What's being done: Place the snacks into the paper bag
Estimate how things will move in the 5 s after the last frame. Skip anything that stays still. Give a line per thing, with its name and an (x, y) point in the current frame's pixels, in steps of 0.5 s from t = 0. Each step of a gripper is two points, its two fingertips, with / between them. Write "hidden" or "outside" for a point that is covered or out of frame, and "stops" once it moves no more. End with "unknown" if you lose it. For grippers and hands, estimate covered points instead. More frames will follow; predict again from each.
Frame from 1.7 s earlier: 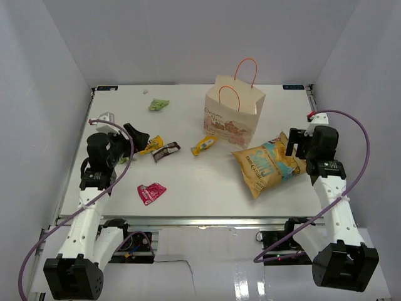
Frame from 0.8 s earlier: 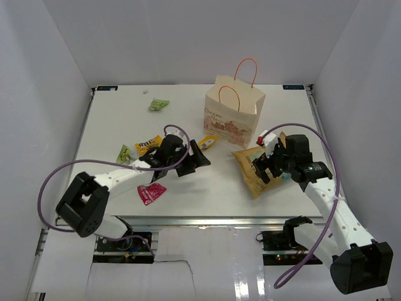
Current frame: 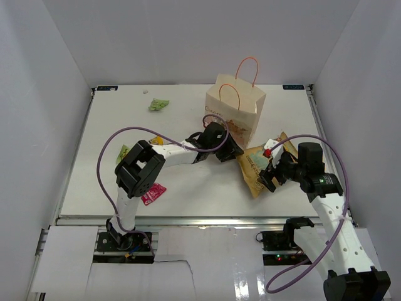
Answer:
tan and teal chips bag: (271, 164) (251, 165) (232, 166) (222, 166) (221, 166) (222, 168) (218, 146) (212, 69) (227, 31) (235, 50) (236, 68)
robot's left gripper: (236, 157)/(243, 152) (241, 159)/(241, 159) (224, 154)/(224, 154) (205, 151)/(205, 151) (210, 152)/(210, 152) (211, 150)/(211, 150) (186, 114)/(201, 131) (157, 111)/(175, 123) (161, 121)/(178, 131) (164, 128)/(181, 137) (166, 132)/(183, 140)
robot's right gripper: (258, 179)/(269, 162) (258, 182)/(269, 163) (252, 164)/(261, 143) (235, 170)/(234, 147) (212, 165)/(215, 143) (207, 158)/(208, 154) (208, 143)/(208, 142) (212, 37)/(212, 37) (232, 2)/(232, 2) (241, 35)/(241, 35) (240, 43)/(240, 43)

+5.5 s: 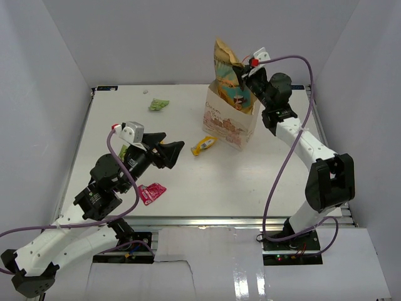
tan and teal chips bag: (233, 80) (236, 105) stops
yellow snack packet: (204, 145) (204, 145) (204, 145) (205, 145) (206, 147) (212, 167) (216, 184) (216, 186) (229, 151) (252, 79) (250, 83)
robot's left gripper: (167, 133)/(184, 141) (172, 139)/(190, 141) (181, 143)/(197, 145) (195, 143)/(206, 150) (200, 147)/(201, 148) (207, 172)/(207, 172) (213, 187)/(213, 187) (212, 186)/(214, 188) (198, 152)/(209, 164) (179, 145)/(195, 153) (169, 151)/(186, 149)
robot's right gripper: (234, 65)/(235, 65) (231, 77)/(250, 61) (258, 115)/(271, 93) (253, 179)/(258, 159) (253, 179)/(258, 160) (238, 192)/(236, 168) (227, 187)/(220, 168) (224, 184)/(222, 181) (232, 166)/(232, 162) (264, 79)/(267, 76) (255, 91)/(258, 90)

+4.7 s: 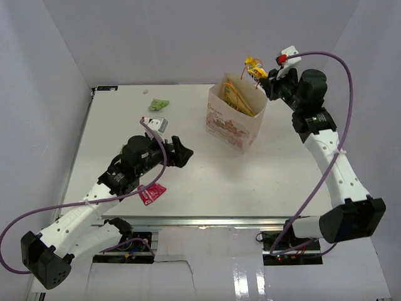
yellow snack packet: (255, 69) (248, 89) (248, 100) (247, 109) (247, 109) (247, 109) (247, 109) (248, 110) hidden hidden hidden
brown candy bar: hidden hidden hidden (166, 151) (167, 149) (185, 94) (212, 62) (238, 79) (244, 102) (242, 105) (242, 105)
robot's left gripper: (175, 146)/(192, 151) (167, 151)/(184, 148) (166, 144)/(184, 150) (160, 145)/(172, 154) (169, 148)/(171, 149) (180, 115)/(182, 116) (212, 45)/(214, 46) (241, 67)/(244, 68) (239, 63)/(247, 65) (162, 94)/(179, 94) (146, 138)/(159, 145)
robot's right gripper: (261, 78)/(265, 77) (252, 95)/(258, 93) (250, 106)/(266, 92) (250, 157)/(259, 140) (251, 157)/(260, 140) (252, 156)/(261, 140) (254, 155)/(263, 139) (255, 152)/(265, 137) (255, 152)/(265, 137) (250, 165)/(255, 150) (247, 173)/(250, 157)

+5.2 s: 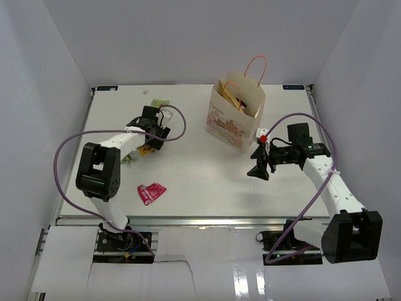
yellow M&M's packet: (150, 145) (151, 146) (166, 145) (182, 151) (186, 155) (186, 159) (188, 157) (190, 150) (226, 86) (252, 85) (245, 107)
robot's left gripper: (145, 138)/(158, 145) (150, 143)/(153, 144) (169, 142)/(169, 142) (187, 150)/(187, 150) (188, 154)/(188, 154) (188, 155)/(188, 155) (187, 154)/(189, 154) (175, 149)/(185, 149) (147, 156)/(160, 149) (133, 164)/(147, 155) (118, 165)/(133, 153)
robot's right gripper: (247, 173)/(250, 158) (247, 174)/(250, 158) (229, 180)/(230, 169) (192, 157)/(203, 152) (186, 143)/(195, 141) (184, 145)/(191, 144) (186, 147)/(187, 147) (188, 137)/(189, 137) (229, 72)/(229, 72) (254, 74)/(255, 73) (248, 90)/(260, 75)

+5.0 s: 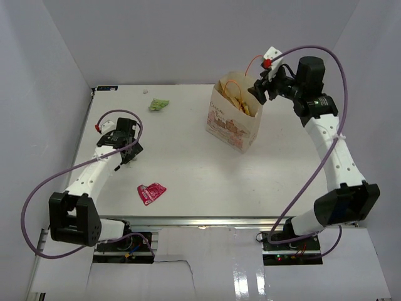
green snack packet: (127, 156) (138, 139) (144, 134) (147, 134) (152, 136) (153, 137) (158, 141) (162, 142) (176, 147) (191, 155) (192, 157)
robot's left gripper: (118, 165)/(133, 153) (119, 158)/(130, 150) (130, 143)/(143, 135) (137, 132)/(146, 126) (137, 137)/(147, 131) (140, 142)/(149, 134) (149, 143)/(153, 138) (157, 137)/(158, 136) (183, 136)/(183, 136) (191, 143)/(192, 142) (192, 145)/(193, 145)
robot's right gripper: (248, 90)/(260, 75) (247, 142)/(255, 129) (246, 152)/(252, 138) (245, 158)/(251, 144) (245, 158)/(251, 144) (245, 158)/(251, 144) (245, 158)/(251, 144) (247, 158)/(251, 142) (217, 179)/(215, 162) (193, 166)/(204, 158) (191, 155)/(192, 154)

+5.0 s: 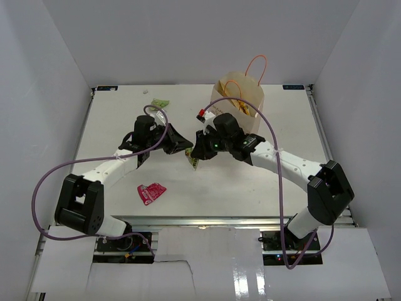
green snack packet: (192, 157) (190, 152) (224, 90) (247, 80) (247, 93) (247, 106) (247, 110) stops
red snack packet: (151, 193) (151, 193) (151, 193) (151, 193) (152, 192) (152, 190) (155, 183) (177, 154) (189, 156) (192, 173) (196, 177)
robot's left gripper: (192, 145)/(193, 145) (179, 141)/(190, 134) (149, 155)/(167, 153) (144, 166)/(161, 163) (145, 187)/(160, 178) (156, 191)/(163, 179) (156, 187)/(158, 184) (176, 158)/(178, 157) (189, 168)/(189, 170) (192, 177)/(192, 179) (193, 175)/(193, 178)
robot's right gripper: (191, 155)/(193, 154) (191, 151)/(191, 150) (245, 67)/(246, 67) (241, 89)/(250, 81) (247, 110)/(261, 96) (248, 130)/(260, 117) (250, 132)/(261, 117) (241, 138)/(246, 119) (216, 168)/(208, 142) (201, 178)/(188, 163) (196, 172)/(195, 171)

